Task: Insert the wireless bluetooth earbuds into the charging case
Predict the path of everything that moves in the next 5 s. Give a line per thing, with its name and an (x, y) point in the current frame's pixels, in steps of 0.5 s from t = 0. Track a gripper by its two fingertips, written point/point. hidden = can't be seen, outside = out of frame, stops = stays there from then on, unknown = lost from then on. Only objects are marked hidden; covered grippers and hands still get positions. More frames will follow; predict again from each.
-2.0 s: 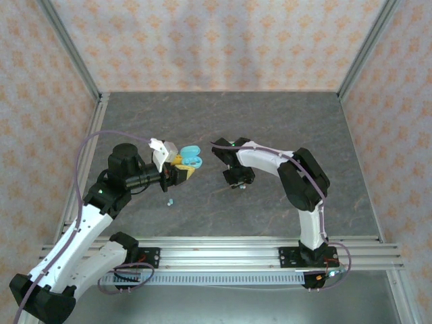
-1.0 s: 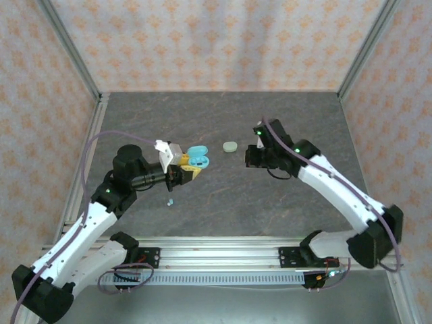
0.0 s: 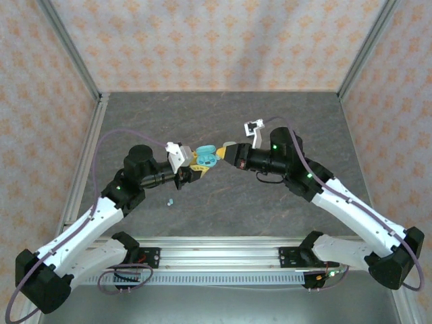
blue charging case: (207, 156) (206, 156) (206, 156) (206, 156) (206, 157) (206, 157) (204, 154) (194, 147) (183, 144) (177, 142) (173, 140)
blue earbud: (217, 157) (209, 158) (203, 159) (201, 160) (201, 161) (201, 161) (200, 160) (191, 152) (183, 149) (178, 146) (173, 144)
robot's left gripper: (203, 158)/(207, 165) (203, 158)/(207, 165) (203, 158)/(207, 165) (203, 159)/(207, 166) (203, 159)/(207, 166) (203, 160)/(206, 167) (202, 158)/(205, 165) (192, 153)/(197, 158) (180, 151)/(186, 155) (173, 147)/(179, 150) (169, 146)/(176, 149)
robot's right gripper: (220, 152)/(220, 153) (208, 157)/(208, 157) (205, 156)/(205, 156) (202, 156)/(203, 156) (202, 157)/(206, 157) (201, 157)/(206, 157) (207, 156)/(211, 155) (215, 162)/(219, 162) (196, 186)/(200, 187) (171, 201)/(177, 201) (174, 203)/(180, 203)

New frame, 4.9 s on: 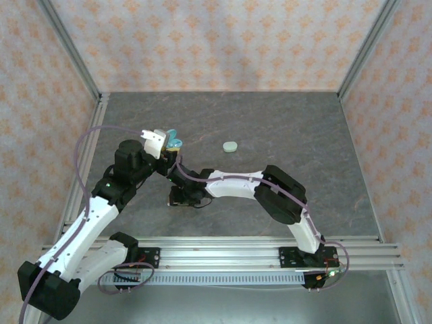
blue charging case: (173, 140) (172, 140) (170, 140) (169, 141) (167, 141) (164, 142) (163, 142) (172, 145) (184, 148) (198, 155) (206, 157)
blue earbud: (173, 144) (172, 144) (170, 144) (169, 145) (167, 145) (164, 146) (163, 146) (171, 149) (182, 152) (196, 159) (203, 162)
robot's left gripper: (170, 146)/(176, 149) (168, 146)/(175, 149) (167, 147)/(173, 150) (165, 147)/(172, 150) (163, 147)/(170, 149) (160, 148)/(167, 150) (159, 148)/(166, 150) (161, 149)/(168, 151) (174, 151)/(180, 155) (196, 158)/(200, 165) (203, 160)/(206, 167)
robot's right gripper: (174, 202)/(180, 202) (174, 203)/(181, 203) (172, 201)/(178, 201) (171, 199)/(177, 199) (168, 198)/(174, 198) (165, 200)/(172, 200) (168, 201)/(173, 200) (188, 197)/(190, 196) (219, 175)/(221, 175) (236, 147)/(239, 146) (225, 153)/(227, 152)

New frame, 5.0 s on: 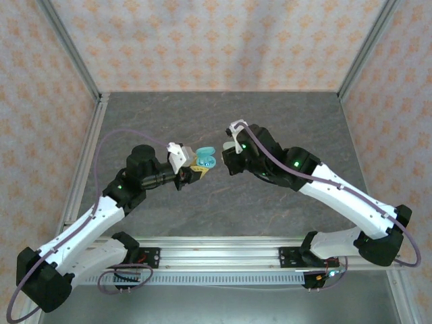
blue charging case: (206, 157) (205, 157) (205, 157) (205, 157) (205, 157) (206, 157) (207, 155) (218, 159) (234, 166) (242, 166) (243, 164)
blue earbud: (203, 162) (202, 162) (202, 162) (202, 162) (202, 162) (202, 161) (203, 159) (214, 163) (230, 170) (238, 169) (239, 168)
blue earbud: hidden hidden hidden hidden hidden hidden (212, 159) (222, 164) (238, 171) (247, 170) (247, 169)
robot's left gripper: (203, 160)/(206, 167) (203, 160)/(206, 167) (202, 159)/(206, 166) (202, 159)/(206, 166) (202, 160)/(206, 167) (202, 160)/(206, 167) (202, 160)/(206, 166) (213, 160)/(216, 167) (232, 171)/(234, 177) (240, 166)/(242, 172) (240, 163)/(243, 169)
robot's right gripper: (225, 153)/(228, 152) (217, 156)/(219, 155) (212, 157)/(213, 156) (213, 156)/(215, 155) (209, 159)/(213, 156) (208, 161)/(215, 156) (219, 152)/(227, 147) (254, 137)/(264, 137) (256, 139)/(265, 143) (245, 146)/(251, 151) (242, 152)/(249, 157)

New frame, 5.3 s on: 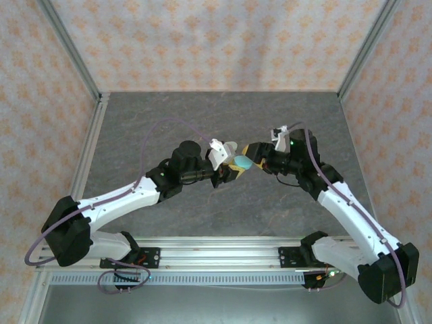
blue charging case: (243, 162) (240, 158) (240, 157) (239, 159) (235, 176) (231, 188) stops
robot's left gripper: (239, 161)/(242, 168) (237, 157)/(241, 163) (237, 156)/(241, 162) (227, 153)/(238, 167) (207, 153)/(221, 168) (197, 150)/(214, 163) (187, 148)/(206, 159) (173, 142)/(195, 154) (139, 153)/(165, 156) (116, 168)/(142, 164) (116, 165)/(142, 160)
robot's right gripper: (244, 152)/(250, 157) (241, 153)/(243, 157) (241, 152)/(243, 156) (242, 154)/(244, 157) (240, 174)/(243, 177) (230, 183)/(233, 185) (228, 181)/(234, 184) (242, 165)/(258, 166) (278, 158)/(303, 161) (300, 157)/(325, 164) (305, 153)/(329, 162)

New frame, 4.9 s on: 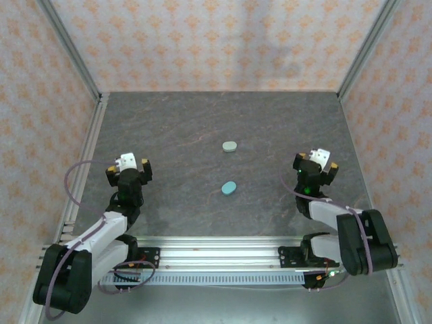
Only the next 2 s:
robot's left gripper: (115, 166)/(141, 161) (129, 157)/(154, 155) (133, 154)/(157, 153) (130, 149)/(154, 148) (130, 149)/(154, 148)
robot's right gripper: (307, 154)/(331, 163) (301, 149)/(326, 157) (299, 153)/(322, 160) (299, 144)/(322, 153) (299, 146)/(321, 154)

